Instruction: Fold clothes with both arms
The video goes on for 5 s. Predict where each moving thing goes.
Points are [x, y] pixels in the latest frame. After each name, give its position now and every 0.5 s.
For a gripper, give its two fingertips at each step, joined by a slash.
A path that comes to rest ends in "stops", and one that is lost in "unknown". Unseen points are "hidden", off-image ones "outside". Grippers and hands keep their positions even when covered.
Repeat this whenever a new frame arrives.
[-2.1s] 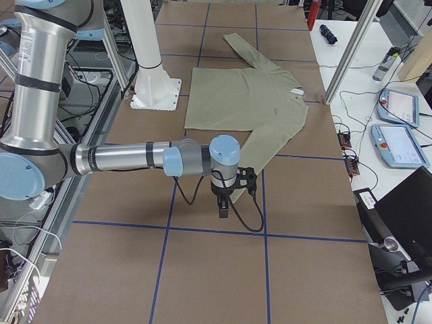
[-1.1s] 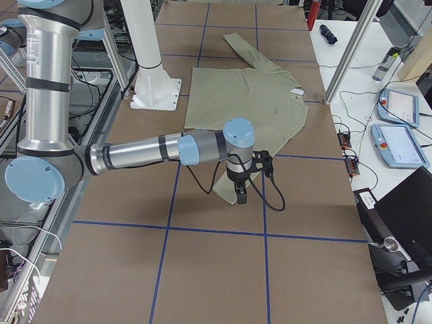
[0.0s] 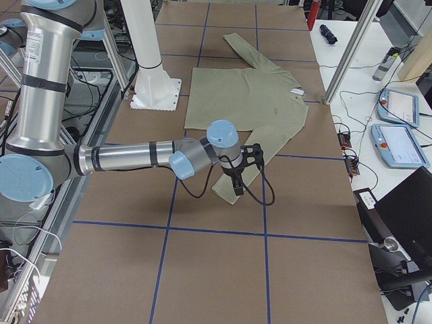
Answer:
robot's right gripper: [237, 171]/[241, 192] [233, 178]/[234, 195] [238, 185]/[239, 199] [233, 187]/[234, 201] [231, 189]/[232, 203] [230, 192]/[231, 205] [231, 194]/[232, 204] [234, 190]/[234, 190] [239, 163]/[239, 164] [252, 124]/[252, 124] [259, 86]/[259, 86]

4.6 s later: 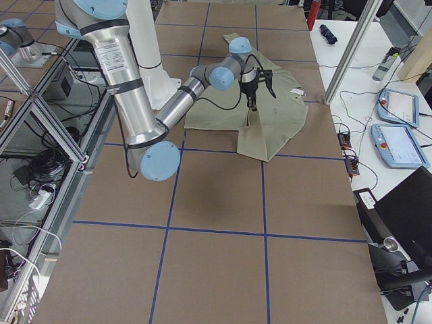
robot's left gripper: outside outside outside outside outside outside outside [246, 3]/[239, 9] [238, 15]/[231, 21] [231, 28]/[224, 34] [228, 33]/[221, 39]
robot's right gripper: [255, 112]/[255, 113] [261, 77]/[261, 77] [261, 59]/[261, 59] [258, 52]/[258, 52] [258, 50]/[258, 52] [264, 41]/[262, 50] [277, 48]/[275, 58] [282, 85]/[285, 98] [269, 127]/[275, 143] [256, 139]/[261, 156] [254, 142]/[259, 159]

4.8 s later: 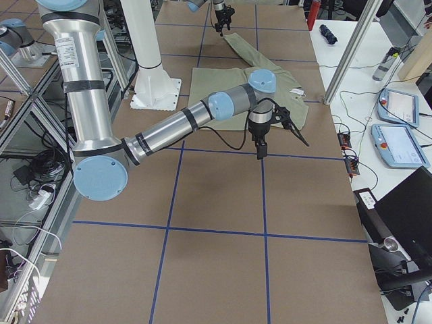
robot's left gripper: [229, 32]/[222, 37] [227, 35]/[221, 39] [225, 38]/[225, 38] [230, 37]/[230, 37] [257, 36]/[256, 36] [274, 44]/[274, 44] [272, 75]/[272, 75] [258, 99]/[258, 99] [253, 104]/[251, 106] [258, 90]/[252, 96] [268, 61]/[262, 67]
robot's right gripper: [255, 141]/[260, 158] [254, 142]/[259, 159] [254, 142]/[259, 159] [251, 147]/[256, 164] [247, 154]/[252, 172] [246, 156]/[251, 173] [247, 156]/[252, 174] [248, 156]/[252, 174] [249, 154]/[254, 172] [260, 136]/[266, 153] [267, 110]/[271, 123]

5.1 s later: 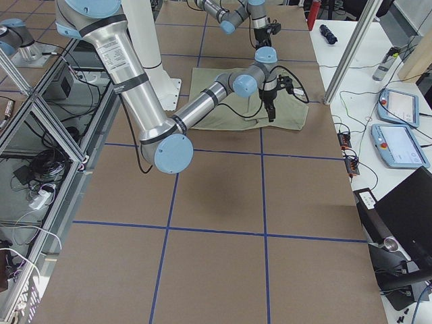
robot's left gripper: [268, 58]/[262, 63] [269, 42]/[262, 47] [269, 41]/[261, 46] [268, 41]/[261, 46] [268, 41]/[261, 46] [268, 42]/[261, 47] [268, 41]/[261, 46] [268, 41]/[261, 46] [268, 41]/[261, 46] [258, 40]/[253, 44] [233, 49]/[232, 52]
robot's right gripper: [267, 108]/[271, 121] [263, 96]/[264, 105] [259, 99]/[260, 105] [257, 104]/[258, 108] [256, 106]/[257, 110] [257, 108]/[257, 108] [264, 112]/[264, 112] [268, 124]/[268, 124] [268, 126]/[269, 128] [259, 106]/[260, 116] [230, 99]/[227, 112]

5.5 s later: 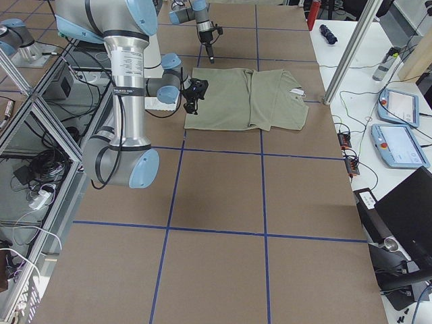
robot's left gripper: [212, 62]/[213, 64] [200, 65]/[202, 68] [198, 66]/[199, 69] [195, 68]/[196, 71] [195, 70]/[196, 72] [195, 71]/[195, 71] [195, 68]/[195, 68] stops
robot's right gripper: [203, 100]/[197, 114] [199, 100]/[192, 113] [199, 100]/[193, 114] [200, 100]/[193, 114] [200, 100]/[194, 114] [200, 100]/[193, 114] [196, 111]/[189, 123] [193, 117]/[186, 128] [191, 120]/[185, 130] stops

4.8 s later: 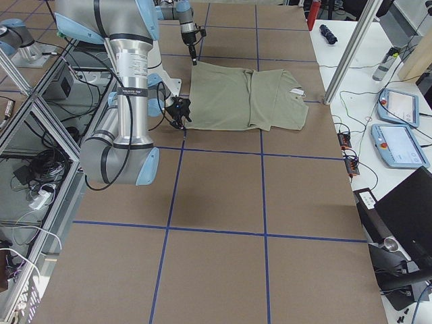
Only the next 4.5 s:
robot's left gripper: [195, 66]/[195, 66] [195, 66]/[195, 66] [194, 63]/[194, 63] [185, 37]/[185, 37] [204, 48]/[204, 48] [240, 46]/[240, 47] [257, 52]/[257, 53] [264, 61]/[264, 61] stops
robot's right gripper: [190, 122]/[185, 130] [190, 123]/[189, 126] [193, 118]/[193, 119] [184, 96]/[184, 97] [207, 88]/[206, 89] [242, 96]/[242, 96] [266, 103]/[266, 103] [276, 112]/[276, 112] [279, 113]/[279, 114] [280, 112]/[279, 116]

